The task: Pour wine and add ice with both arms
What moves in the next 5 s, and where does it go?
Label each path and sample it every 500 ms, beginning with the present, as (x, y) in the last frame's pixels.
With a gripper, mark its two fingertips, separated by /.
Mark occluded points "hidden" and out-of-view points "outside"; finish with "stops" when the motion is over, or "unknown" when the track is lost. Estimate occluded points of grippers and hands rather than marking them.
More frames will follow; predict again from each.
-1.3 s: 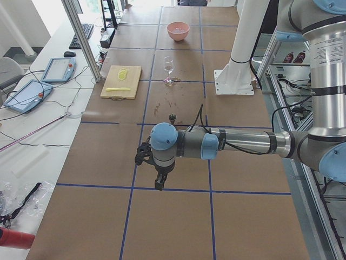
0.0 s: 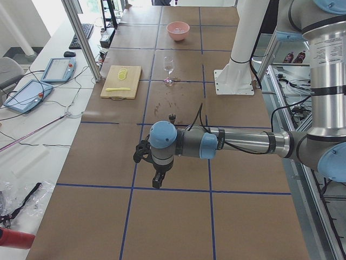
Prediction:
robot's left gripper: (158, 184)/(166, 166) (152, 179)/(163, 162) (139, 166)/(153, 152) (134, 149)/(148, 136) (140, 123)/(153, 111) (145, 109)/(156, 98) (156, 108)/(163, 97) (166, 116)/(170, 105) (169, 121)/(172, 110) (170, 126)/(173, 115) (171, 128)/(173, 118)

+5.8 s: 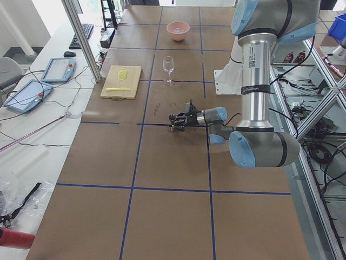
steel jigger: (172, 122) (172, 122) (171, 117) (171, 103) (171, 88) (171, 72) (169, 69) (168, 66) (167, 64) stops
robot's left gripper: (169, 126)/(170, 121) (169, 126)/(169, 123) (169, 122)/(169, 119) (168, 109)/(169, 107) (167, 88)/(168, 87) (167, 74)/(168, 73) (167, 70)/(168, 69) (165, 68)/(167, 68) (163, 65)/(164, 66) (161, 63)/(162, 65) (160, 63)/(162, 65)

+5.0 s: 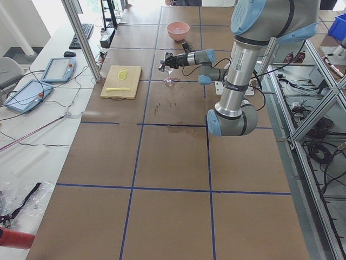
steel jigger: (164, 62) (164, 61) (164, 60) (163, 59) (163, 58) (163, 63) (165, 76) (168, 89) (170, 101) (169, 109) (168, 117)
robot's left gripper: (160, 63)/(162, 65) (160, 61)/(161, 63) (160, 59)/(161, 62) (160, 57)/(161, 59) (159, 54)/(160, 56) (159, 62)/(160, 65) (162, 82)/(164, 84) (165, 97)/(167, 97) (165, 102)/(167, 101) (165, 113)/(167, 111) (164, 121)/(166, 118)

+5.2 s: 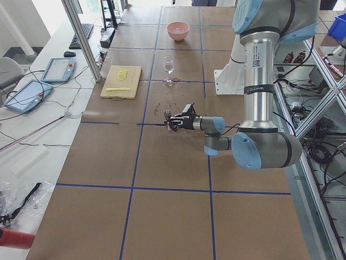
steel jigger: (168, 120) (170, 120) (172, 120) (173, 120) (174, 120) stops
robot's left gripper: (165, 122)/(166, 120) (167, 123)/(168, 121) (170, 122)/(171, 120) (171, 122)/(172, 119) (171, 122)/(172, 120) (171, 123)/(172, 121) (171, 123)/(172, 120) (171, 123)/(172, 120) (169, 125)/(172, 116) (169, 122)/(173, 111) (166, 114)/(171, 102)

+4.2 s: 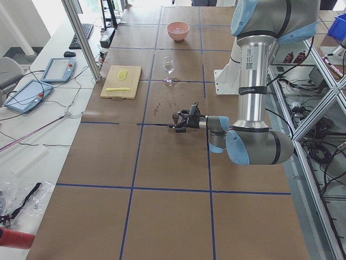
robot's left gripper: (169, 125)/(173, 114) (168, 119)/(173, 107) (163, 113)/(169, 102) (147, 116)/(155, 106) (129, 128)/(140, 120) (114, 144)/(127, 136) (121, 169)/(132, 154) (142, 195)/(147, 176) (153, 191)/(158, 172) (155, 184)/(160, 165) (152, 180)/(158, 161)
robot's right gripper: (174, 5)/(173, 1) (174, 5)/(173, 1) (174, 5)/(172, 1) (174, 5)/(172, 0) (174, 4)/(172, 0) (174, 4)/(172, 0) (174, 4)/(172, 0) (174, 5)/(172, 0) (173, 4)/outside (172, 6)/(171, 2) (172, 18)/(172, 14)

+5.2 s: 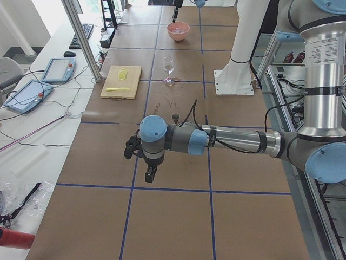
clear ice cube: (177, 31) (177, 31) (177, 31) (177, 31) (177, 30) (176, 30) (171, 32) (167, 34) (169, 42) (171, 50) (172, 57)
robot's right gripper: (174, 22)/(174, 18) (177, 28)/(177, 25) (177, 31)/(178, 27) (177, 31)/(178, 28) (177, 30)/(177, 29) (177, 29)/(177, 28) (172, 28)/(172, 27) (166, 32)/(166, 31) (169, 41)/(169, 40) (170, 53)/(170, 52) (172, 56)/(172, 54)

